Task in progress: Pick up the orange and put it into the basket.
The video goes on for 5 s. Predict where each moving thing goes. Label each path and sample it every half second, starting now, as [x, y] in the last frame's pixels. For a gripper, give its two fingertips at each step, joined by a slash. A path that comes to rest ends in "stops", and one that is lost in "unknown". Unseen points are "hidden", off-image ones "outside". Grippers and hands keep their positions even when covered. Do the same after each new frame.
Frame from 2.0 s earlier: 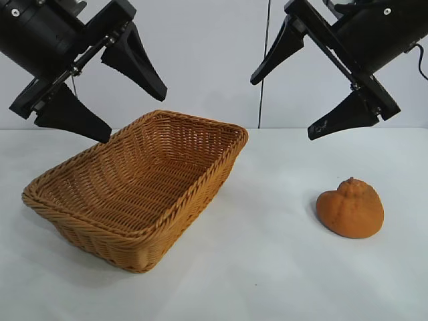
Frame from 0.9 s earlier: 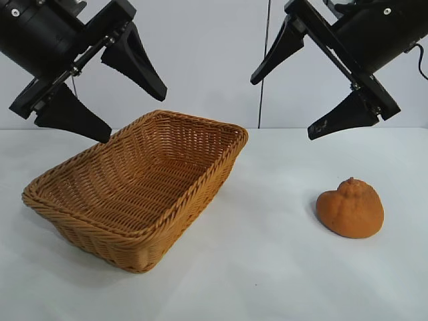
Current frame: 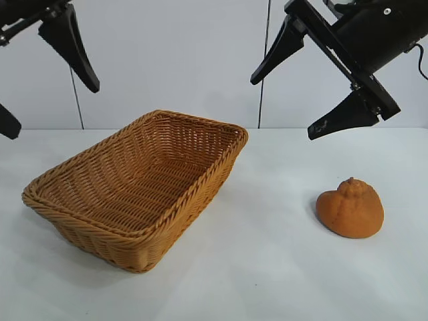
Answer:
brown wicker basket: [136, 189] [136, 189] [136, 189] [136, 189] [136, 189] [144, 183] [179, 156] [179, 160] [179, 166] [187, 192] [190, 196]
robot's left gripper: [30, 127]/[82, 99] outside/[44, 149] [27, 195]/[75, 158] [50, 237]/[93, 203] [66, 261]/[104, 227] [80, 255]/[86, 249] [93, 196]/[99, 192] [71, 177]/[77, 174] [91, 175]/[97, 173] [105, 198]/[111, 196] [97, 200]/[127, 192]

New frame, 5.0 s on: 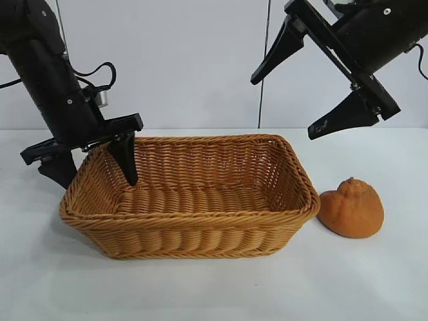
robot's left gripper: [97, 200]/[127, 192] [65, 153]/[105, 149] outside/[17, 134] outside outside stops
robot's right gripper: [263, 101]/[299, 134] [263, 101]/[299, 134] [263, 101]/[299, 134] [263, 101]/[299, 134] [264, 102]/[299, 134] [264, 102]/[300, 134] [263, 104]/[299, 137] [281, 123]/[321, 151] [359, 123]/[408, 133] [364, 153]/[411, 166] [343, 206]/[386, 220]

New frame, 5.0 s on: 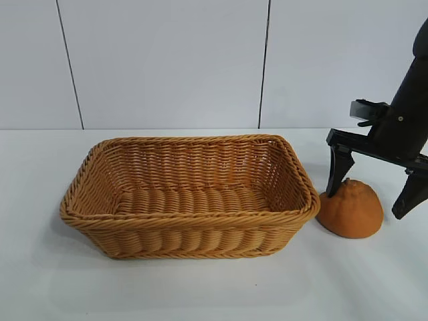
knobby orange: [350, 209] [355, 202] [373, 133] [315, 96] [224, 135] [204, 192] [205, 197] stops
robot's right gripper: [343, 207]/[385, 221] [361, 206]/[363, 207] [375, 138]/[376, 139] [316, 94]/[318, 94] [221, 133]/[223, 133] [203, 191]/[205, 191] [188, 166]/[227, 168] [225, 114]/[264, 113] [358, 101]/[398, 102] [401, 127]/outside outside

